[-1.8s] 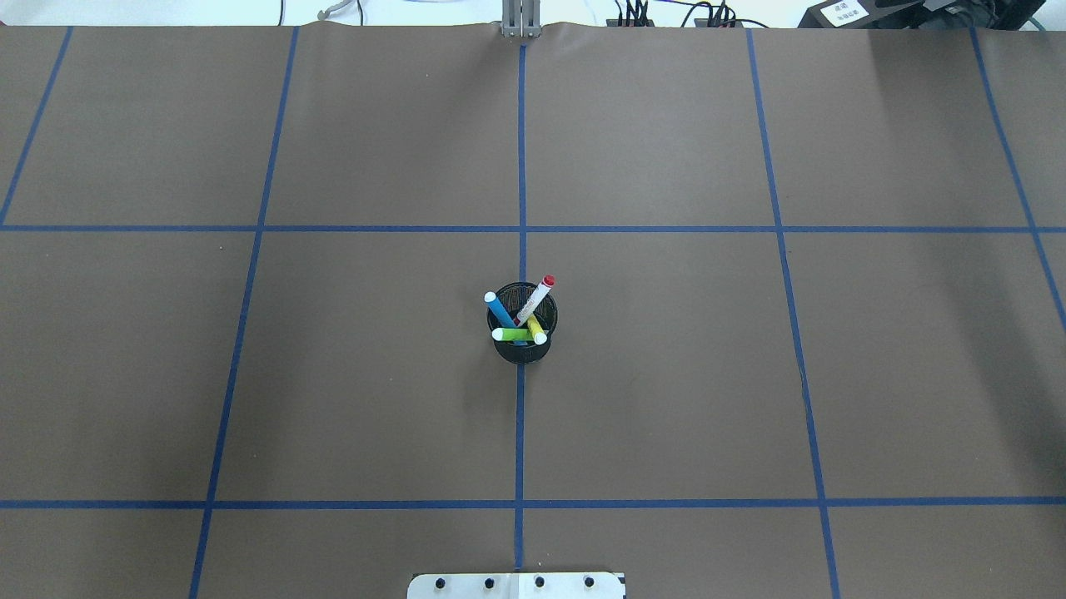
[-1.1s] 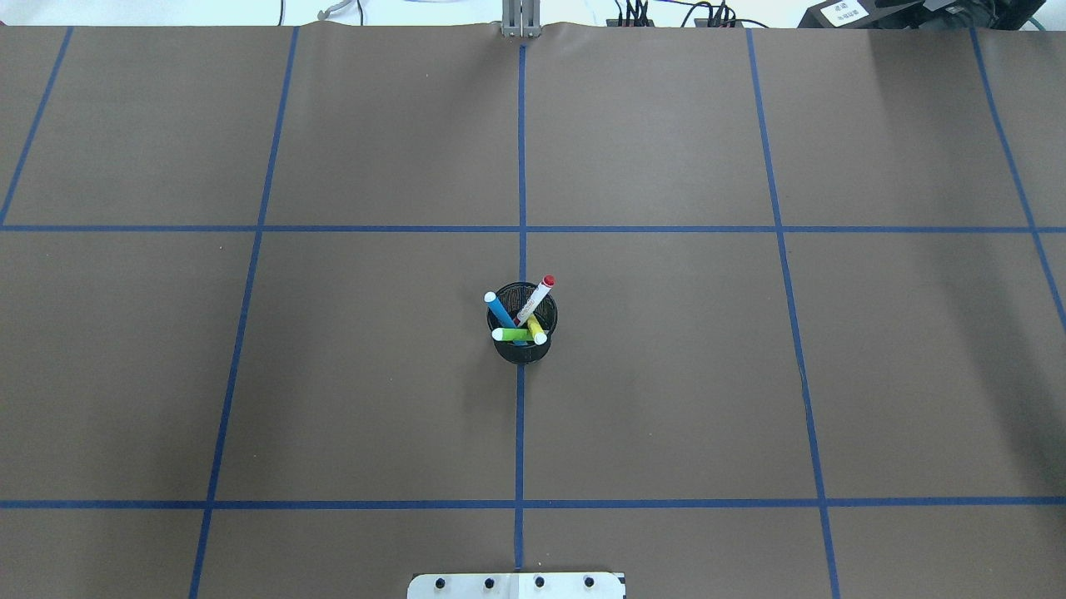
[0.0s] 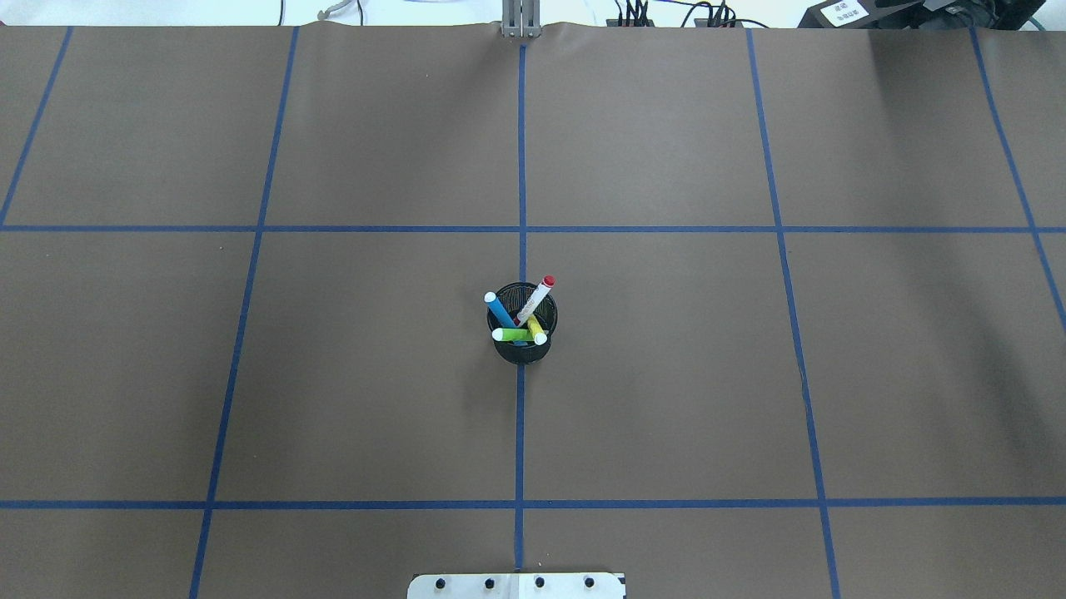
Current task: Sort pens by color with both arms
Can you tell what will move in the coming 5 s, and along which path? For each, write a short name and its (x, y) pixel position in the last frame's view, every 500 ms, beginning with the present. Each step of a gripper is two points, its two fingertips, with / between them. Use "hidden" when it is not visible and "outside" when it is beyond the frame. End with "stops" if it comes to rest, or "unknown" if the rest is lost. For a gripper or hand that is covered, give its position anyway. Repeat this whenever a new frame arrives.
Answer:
robot's right gripper: outside (967, 78)/(1025, 51) (866, 72)/(931, 49) (724, 76)/(800, 56) (551, 83)/(632, 70) (450, 115)/(528, 100) (427, 207)/(496, 187) (444, 278)/(499, 258) (470, 298)/(510, 281) (475, 305)/(505, 291) (478, 310)/(499, 300)

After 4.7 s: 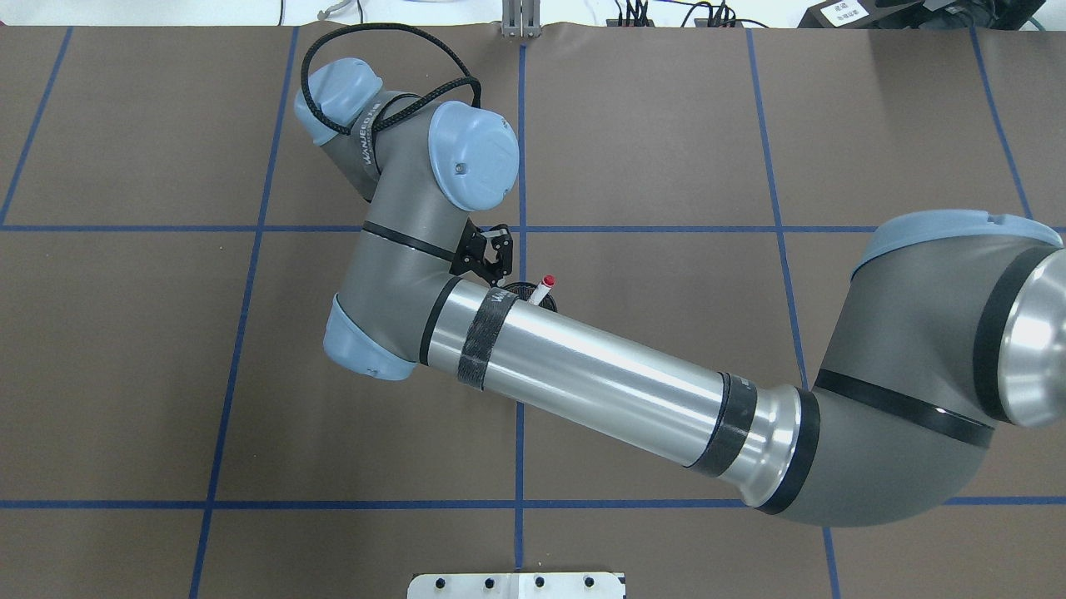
blue marker pen: hidden hidden hidden hidden hidden hidden hidden (605, 83) hidden hidden (625, 162)
robot's right gripper: (476, 308)/(503, 295) (482, 310)/(499, 303) (485, 315)/(508, 304) (486, 317)/(506, 308) (485, 310)/(498, 304) (484, 246)/(498, 240) (514, 127)/(530, 122) (587, 79)/(601, 76) (645, 68)/(658, 66) (617, 131)/(630, 131) (624, 153)/(636, 153)

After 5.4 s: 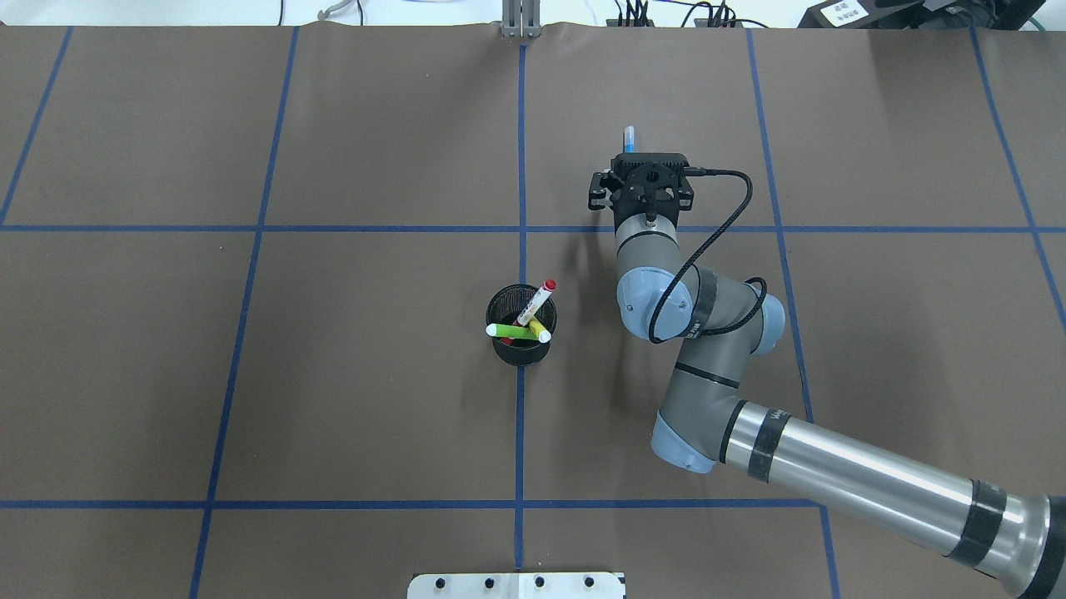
robot's left gripper: outside outside outside outside (24, 70)/(99, 87) (172, 87)/(257, 105) (359, 127)/(443, 130) (465, 197)/(539, 199) (495, 260)/(561, 263) (505, 281)/(566, 283) (522, 296)/(555, 297)
robot's right gripper: (620, 161)/(651, 162) (598, 147)/(656, 146) (620, 115)/(678, 113) (663, 92)/(725, 86) (731, 75)/(795, 63) (796, 62)/(858, 47) (885, 56)/(946, 43) (945, 92)/(1003, 74) stops

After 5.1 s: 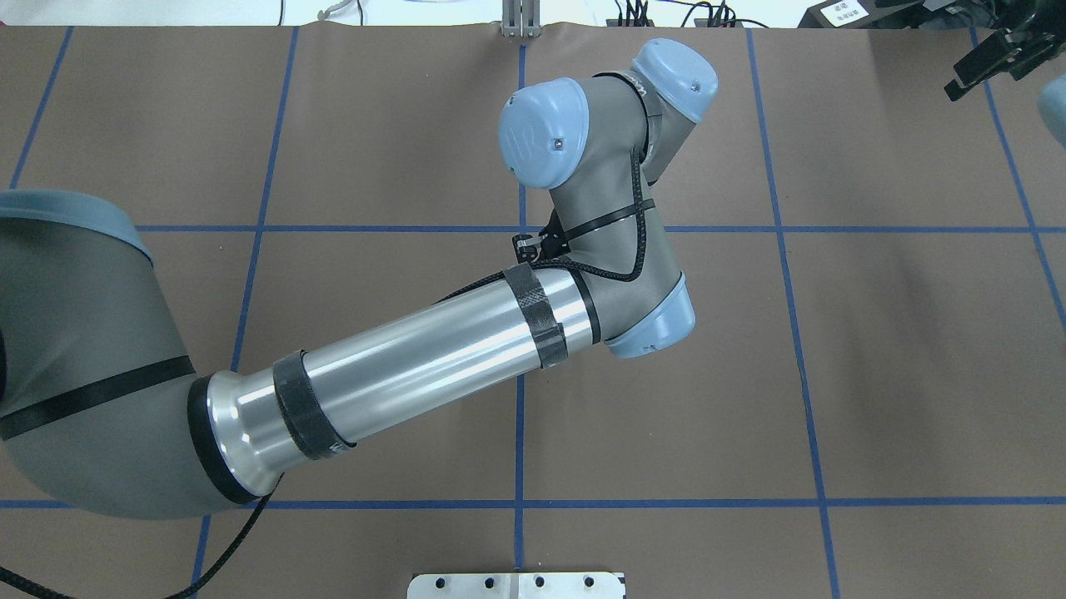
robot's left gripper: (528, 297)/(550, 297) (531, 292)/(549, 293) (525, 285)/(552, 286) (525, 281)/(549, 283) (528, 286)/(549, 287) (536, 287)/(549, 288) (553, 278)/(565, 278) (568, 244)/(582, 245) (578, 183)/(594, 183) (586, 125)/(602, 125) (575, 87)/(589, 86)

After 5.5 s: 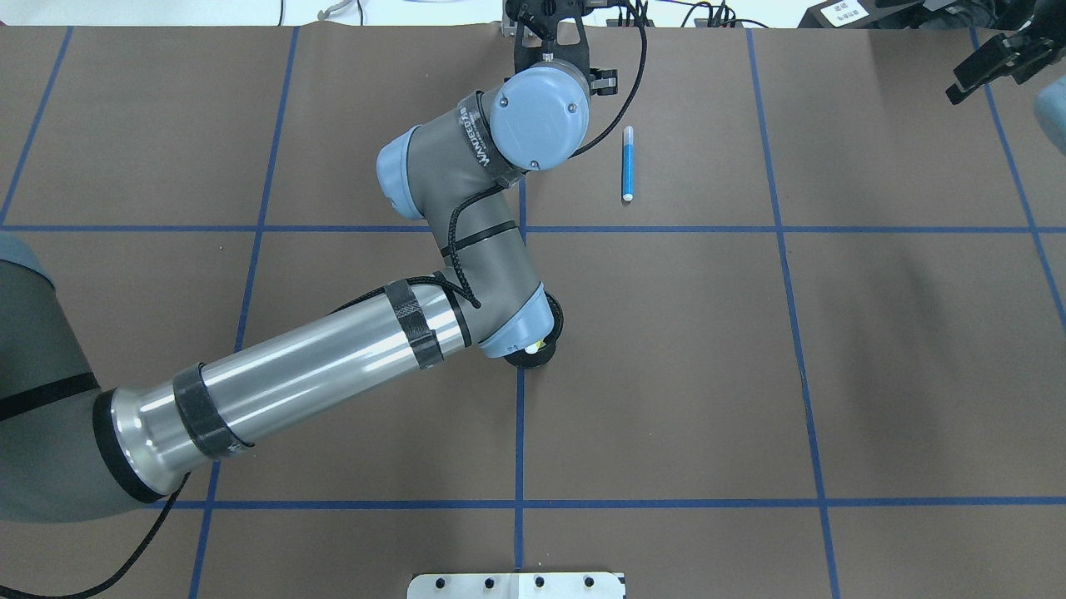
robot's left gripper: (560, 77)/(573, 76) (547, 95)/(559, 96) (560, 117)/(572, 118) (573, 123)/(584, 125) (569, 121)/(609, 126) (570, 108)/(632, 119) (539, 114)/(608, 127) (374, 119)/(450, 139) (205, 99)/(282, 132) (66, 86)/(139, 126) (23, 90)/(94, 129)
robot's right gripper: (952, 98)/(1012, 78) (951, 100)/(1011, 81) (949, 103)/(1007, 84) (946, 104)/(1005, 86) (945, 103)/(1004, 84) (939, 93)/(999, 75) (918, 67)/(981, 49) (840, 73)/(900, 49) (712, 93)/(777, 75) (578, 128)/(652, 112) (459, 201)/(531, 182)

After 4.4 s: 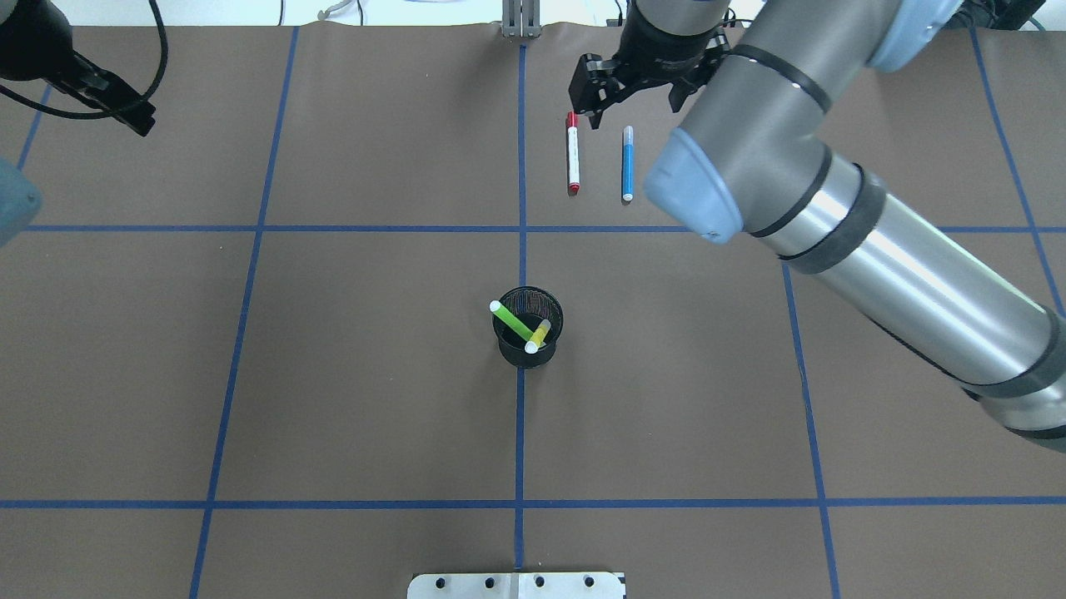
green marker pen: (515, 324) (515, 324) hidden (515, 324) (515, 324) (515, 324) (511, 304) (506, 275) (501, 247) hidden hidden
robot's left gripper: (76, 87)/(150, 127) (25, 90)/(96, 130) (18, 90)/(90, 130) (18, 90)/(90, 129) (20, 90)/(92, 129) stops
robot's right gripper: (595, 123)/(668, 107) (465, 188)/(538, 169) (440, 272)/(502, 252) (466, 307)/(503, 293) (481, 314)/(513, 301) (488, 311)/(512, 301) (493, 309)/(513, 301) (494, 304)/(505, 300) (480, 249)/(492, 244) (469, 132)/(485, 128) (494, 67)/(508, 65)

